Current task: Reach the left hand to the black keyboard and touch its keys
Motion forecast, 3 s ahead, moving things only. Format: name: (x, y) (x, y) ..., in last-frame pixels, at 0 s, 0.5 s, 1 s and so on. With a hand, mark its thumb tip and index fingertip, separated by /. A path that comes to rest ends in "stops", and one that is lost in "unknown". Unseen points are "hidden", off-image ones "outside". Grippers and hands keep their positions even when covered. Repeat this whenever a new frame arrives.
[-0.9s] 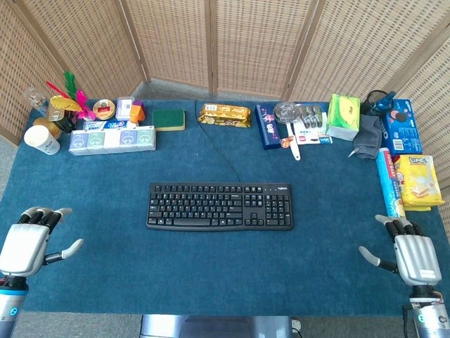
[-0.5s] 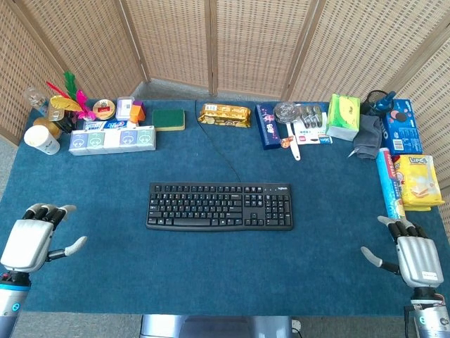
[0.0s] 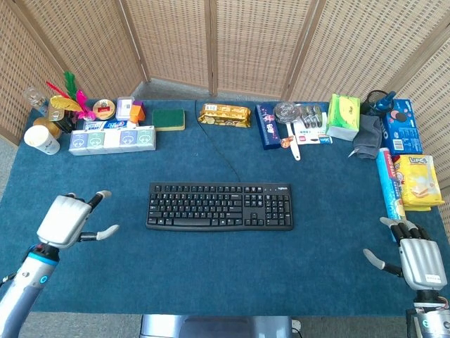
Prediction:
left robot hand: (118, 227)/(110, 195) (149, 215)/(138, 193) (165, 206)/(152, 190) (174, 204)/(160, 189) (179, 204)/(165, 190) (179, 200)/(166, 185) (142, 208)/(129, 189)
right robot hand: (364, 251)/(380, 219) (368, 251)/(385, 220) (370, 250)/(387, 220) (372, 251)/(390, 222) (373, 251)/(391, 222) (374, 252)/(393, 224) (367, 249)/(384, 219)

